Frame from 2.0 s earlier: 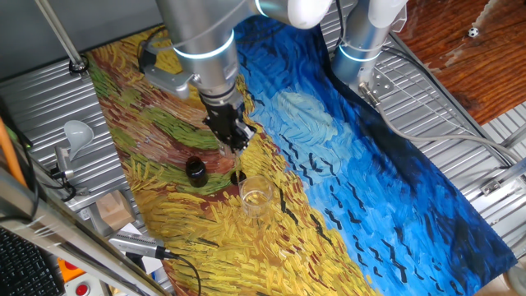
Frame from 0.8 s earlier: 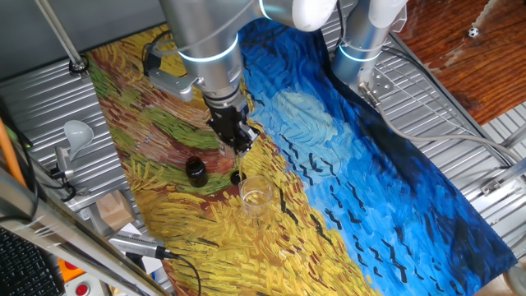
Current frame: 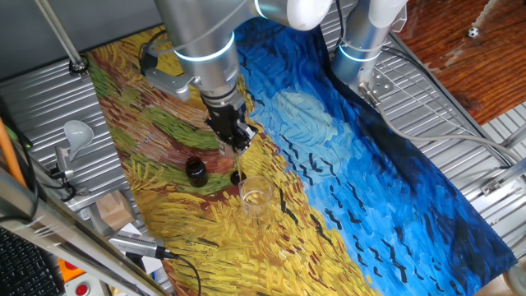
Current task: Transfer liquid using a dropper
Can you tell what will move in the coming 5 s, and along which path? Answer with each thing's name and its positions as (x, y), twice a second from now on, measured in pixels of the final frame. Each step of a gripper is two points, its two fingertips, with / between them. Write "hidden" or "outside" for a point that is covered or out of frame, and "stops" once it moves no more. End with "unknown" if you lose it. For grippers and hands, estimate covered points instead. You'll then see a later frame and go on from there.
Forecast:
glass dropper with red bulb: (239, 163) (235, 155) (235, 154) (235, 153) (234, 153) (238, 157) (245, 163) (250, 169) (252, 174) (253, 179) (251, 180)
gripper: (239, 152)/(237, 151) (233, 144)/(231, 143) (233, 143)/(230, 142) (232, 144)/(230, 143) (233, 143)/(230, 143) (233, 144)/(231, 143) (246, 148)/(243, 147) (249, 158)/(247, 157) (252, 167)/(249, 166) (254, 170)/(251, 169) (251, 172)/(249, 171)

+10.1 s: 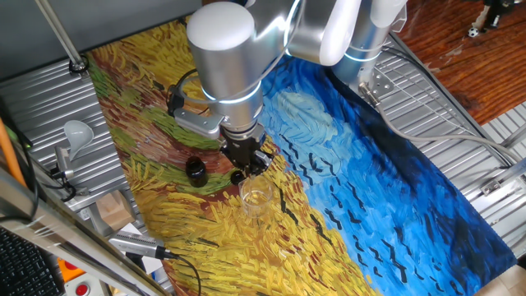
miniature soccer ball: (473, 32) (470, 33) (460, 32) (456, 32) (451, 32) (443, 32) (433, 30) (421, 27) (414, 24) stops
gripper: (252, 176)/(249, 175) (252, 176)/(249, 175) (252, 176)/(249, 175) (252, 177)/(249, 175) (251, 184)/(248, 183) stops

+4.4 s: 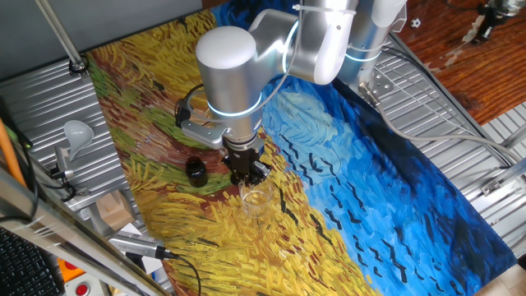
miniature soccer ball: (415, 23) (415, 23) (414, 24) (414, 24) (414, 24) (410, 21) (408, 17) (408, 16) (408, 14) (406, 14) hidden
gripper: (251, 187)/(249, 186) (251, 188)/(249, 187) (251, 188)/(249, 187) (251, 188)/(248, 187) (251, 188)/(249, 187) (253, 189)/(246, 186) (255, 187)/(249, 184) (256, 181)/(249, 178) (258, 178)/(252, 175) stops

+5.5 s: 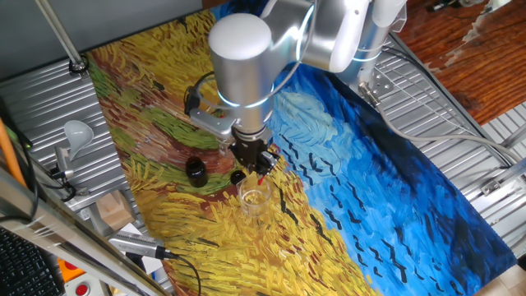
gripper: (259, 176)/(253, 173) (259, 177)/(252, 174) (266, 174)/(259, 171) (268, 178)/(262, 175) (268, 178)/(262, 175) (267, 179)/(261, 176) stops

